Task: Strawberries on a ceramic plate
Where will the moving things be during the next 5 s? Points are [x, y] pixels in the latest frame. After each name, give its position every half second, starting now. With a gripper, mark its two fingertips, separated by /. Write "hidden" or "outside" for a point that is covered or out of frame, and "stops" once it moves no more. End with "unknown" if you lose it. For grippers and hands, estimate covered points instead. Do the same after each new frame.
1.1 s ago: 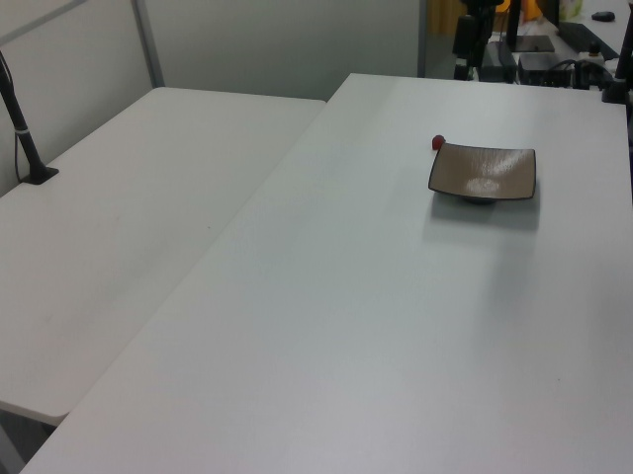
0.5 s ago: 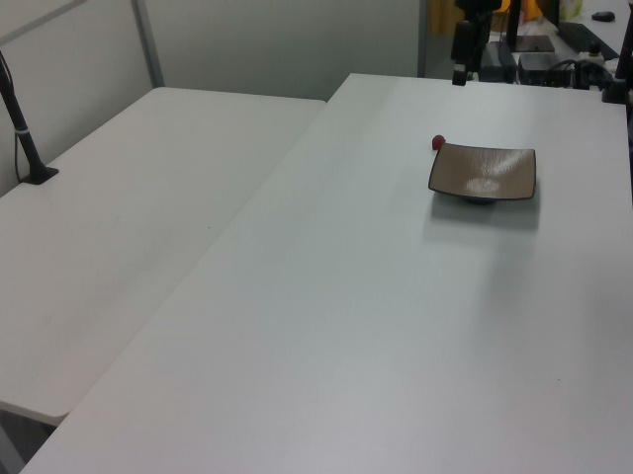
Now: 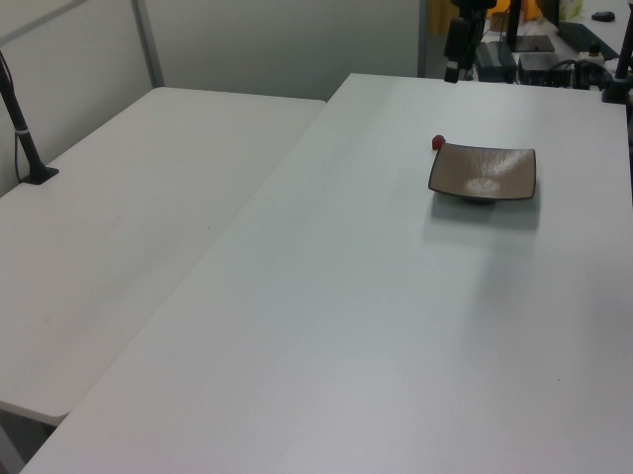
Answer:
red strawberry: [438, 142] [438, 142] [438, 142] [438, 142] [438, 142] [438, 142] [438, 142] [438, 143] [438, 140] [446, 117] [461, 95]
gripper: [465, 70]/[452, 82] [468, 60]/[453, 72] [462, 43]/[439, 53] [456, 57]/[433, 68] [447, 83]/[432, 100] [449, 107]/[438, 126] [440, 126]/[429, 146] [437, 137]/[430, 151] [435, 139]/[431, 148] [443, 112]/[438, 121] [457, 91]/[453, 99]

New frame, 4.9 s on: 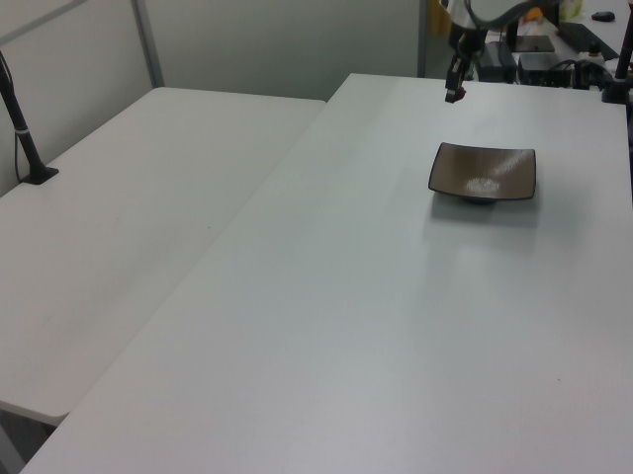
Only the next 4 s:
red strawberry: [458, 94] [473, 98] [487, 123] [489, 154] [486, 173] [487, 181] stops
gripper: [454, 94]/[450, 101] [469, 100]/[467, 108] [488, 129]/[489, 136] [489, 160]/[491, 167] [477, 172]/[478, 181] [466, 148]/[468, 168] [468, 75]/[462, 92] [475, 55]/[461, 68] [467, 71]/[464, 87]

